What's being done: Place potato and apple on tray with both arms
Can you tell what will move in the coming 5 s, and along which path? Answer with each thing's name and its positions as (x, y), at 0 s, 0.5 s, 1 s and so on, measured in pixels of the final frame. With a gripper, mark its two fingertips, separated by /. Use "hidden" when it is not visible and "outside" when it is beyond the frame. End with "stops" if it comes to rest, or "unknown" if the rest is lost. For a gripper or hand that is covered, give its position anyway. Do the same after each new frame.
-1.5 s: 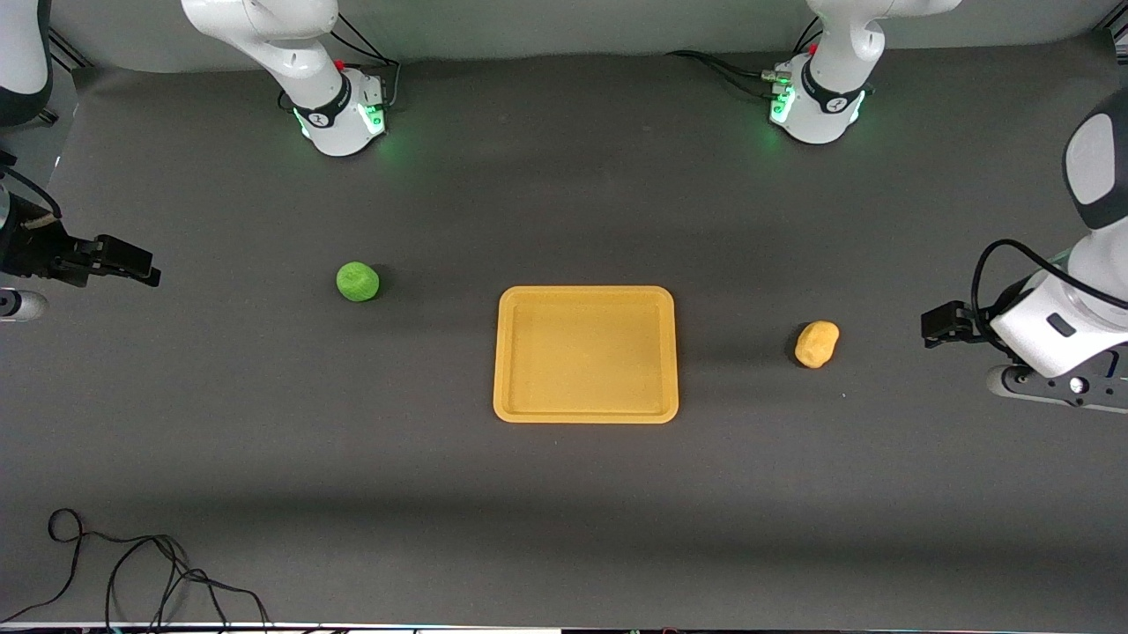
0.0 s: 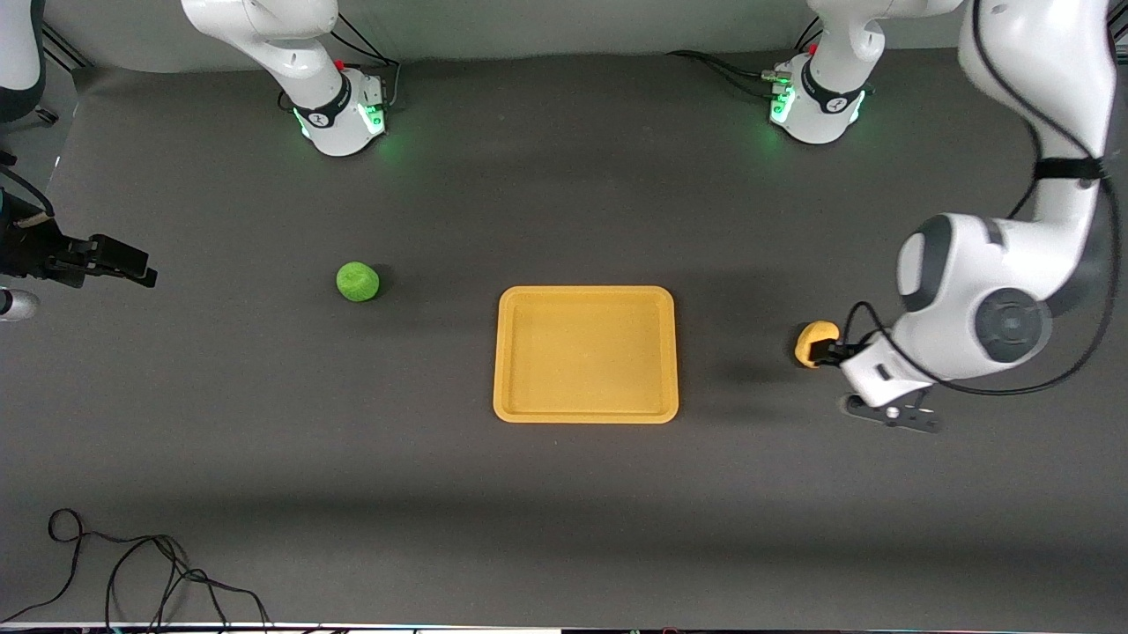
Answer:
yellow potato: (816, 343) (816, 343) (816, 343) (798, 347) (755, 356) (715, 363) (687, 362) (659, 361) (654, 362) (654, 363) hidden
robot's left gripper: (819, 361)/(873, 373) (776, 351)/(822, 367) (787, 345)/(830, 368) (798, 334)/(838, 356) (806, 344)/(833, 359) (658, 369)/(692, 372) (629, 375)/(659, 374) (618, 361)/(647, 359) (626, 359)/(655, 357) (637, 361)/(666, 359) (632, 360)/(676, 356)
robot's right gripper: (86, 281)/(152, 281) (94, 284)/(159, 283) (128, 280)/(192, 276) (134, 278)/(197, 274) (196, 258)/(258, 254) (218, 200)/(276, 195) (242, 193)/(298, 186) (285, 244)/(334, 238) (319, 283)/(363, 280) (334, 289)/(375, 286) (336, 289)/(370, 287)

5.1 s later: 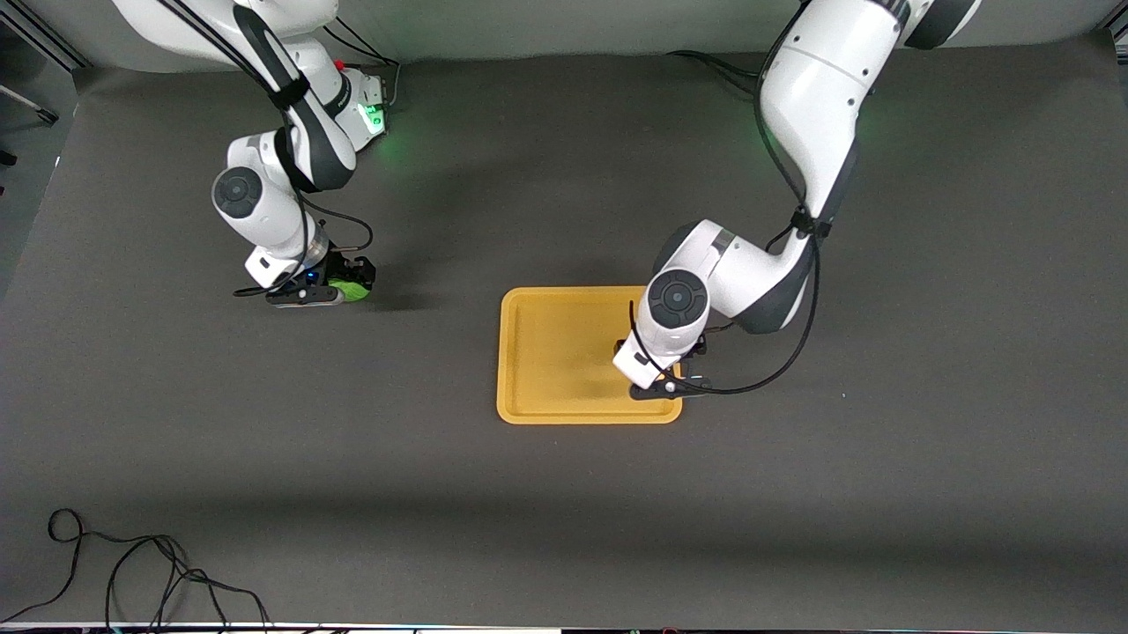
green apple: (351, 282) (368, 287) (385, 293) (465, 288) (574, 294) (595, 339) (585, 359) (582, 367) stops
robot's left gripper: (634, 358)/(682, 353) (735, 331)/(797, 325) (854, 312)/(928, 320) (953, 335)/(1026, 345) (949, 335)/(1021, 344) (954, 335)/(1026, 344) (953, 335)/(1025, 344) (953, 335)/(1024, 344) (939, 332)/(1010, 343) (936, 328)/(1008, 340) (922, 327)/(995, 337)
robot's right gripper: (332, 288)/(367, 286) (274, 262)/(317, 258) (270, 277)/(318, 274) (447, 299)/(495, 303) (566, 282)/(609, 290) (571, 344)/(610, 351) (564, 365)/(600, 372) (555, 370)/(602, 380) (523, 316)/(581, 332) (387, 287)/(456, 296) (181, 292)/(248, 290)

